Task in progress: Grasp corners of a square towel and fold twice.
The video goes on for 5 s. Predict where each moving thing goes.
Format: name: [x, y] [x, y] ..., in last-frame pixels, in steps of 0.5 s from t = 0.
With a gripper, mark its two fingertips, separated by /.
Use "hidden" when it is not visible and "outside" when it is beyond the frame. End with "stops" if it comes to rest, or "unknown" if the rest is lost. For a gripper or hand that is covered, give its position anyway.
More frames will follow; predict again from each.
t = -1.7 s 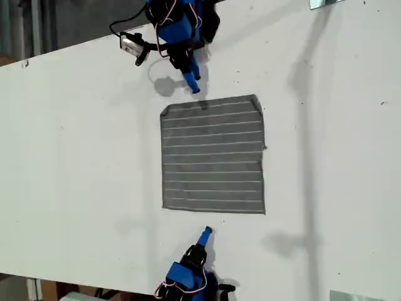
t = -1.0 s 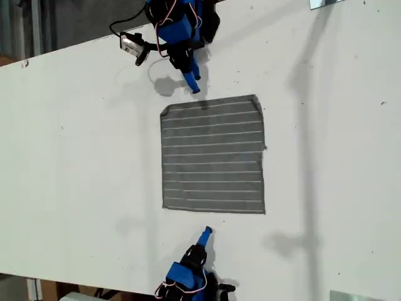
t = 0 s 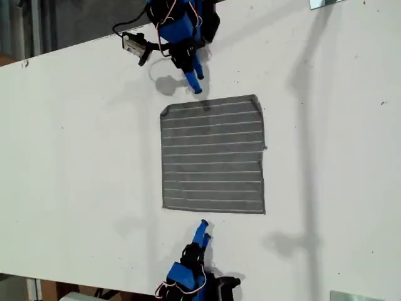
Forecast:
robot's left gripper: [208, 232]/[208, 223] [201, 230]/[200, 225] [201, 228]/[199, 223] [203, 228]/[203, 221] [217, 222]/[218, 215] [219, 218]/[220, 211] [224, 218]/[225, 211] [244, 209]/[248, 201] [257, 203]/[264, 194] [260, 209]/[270, 198] [260, 211]/[270, 198]
robot's right gripper: [198, 82]/[201, 71] [202, 81]/[202, 68] [212, 105]/[206, 85] [231, 93]/[224, 72] [257, 86]/[249, 68] [247, 100]/[239, 83] [245, 108]/[244, 107] [244, 108]/[244, 107] [246, 107]/[246, 106] stops

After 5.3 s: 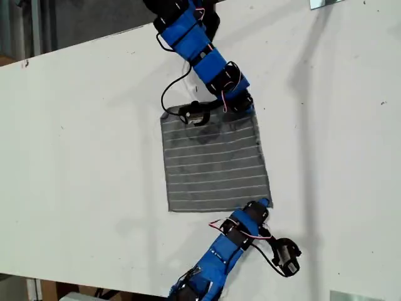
gray striped towel: [214, 157] [217, 157] [212, 157] [209, 159] [195, 158] [188, 161] stops
robot's left gripper: [264, 206]/[267, 202] [270, 196]/[272, 194] [259, 207]/[260, 207] [249, 211]/[249, 211] [216, 202]/[216, 202] [184, 211]/[184, 210] [173, 213]/[173, 213] [183, 212]/[183, 212] [189, 214]/[189, 213] [190, 217]/[192, 206] [189, 219]/[192, 207]
robot's right gripper: [248, 106]/[248, 105] [248, 106]/[248, 106] [243, 104]/[242, 104] [232, 107]/[232, 107] [206, 114]/[206, 113] [180, 119]/[180, 119] [167, 117]/[167, 116] [178, 112]/[178, 112] [188, 112]/[187, 109] [185, 105]/[179, 88] [179, 95]/[173, 75]

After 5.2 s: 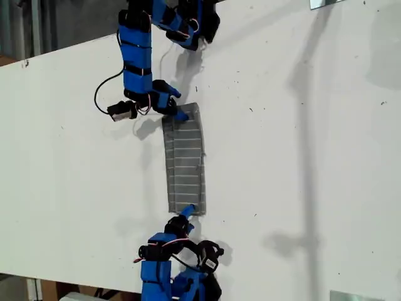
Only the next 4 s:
gray striped towel: [185, 161] [185, 162] [184, 155] [180, 148] [176, 146] [178, 153] stops
robot's left gripper: [191, 221]/[194, 209] [195, 235]/[194, 224] [196, 235]/[194, 225] [195, 233]/[193, 223] [194, 232]/[192, 223] [194, 232]/[192, 223] [194, 232]/[192, 223] [194, 230]/[192, 222] [200, 230]/[202, 224]
robot's right gripper: [179, 98]/[174, 80] [183, 105]/[176, 89] [186, 107]/[186, 106] [170, 92]/[170, 91] [164, 133]/[164, 133] [155, 159]/[146, 143] [170, 112]/[168, 94] [189, 86]/[193, 69] [194, 81]/[198, 67]

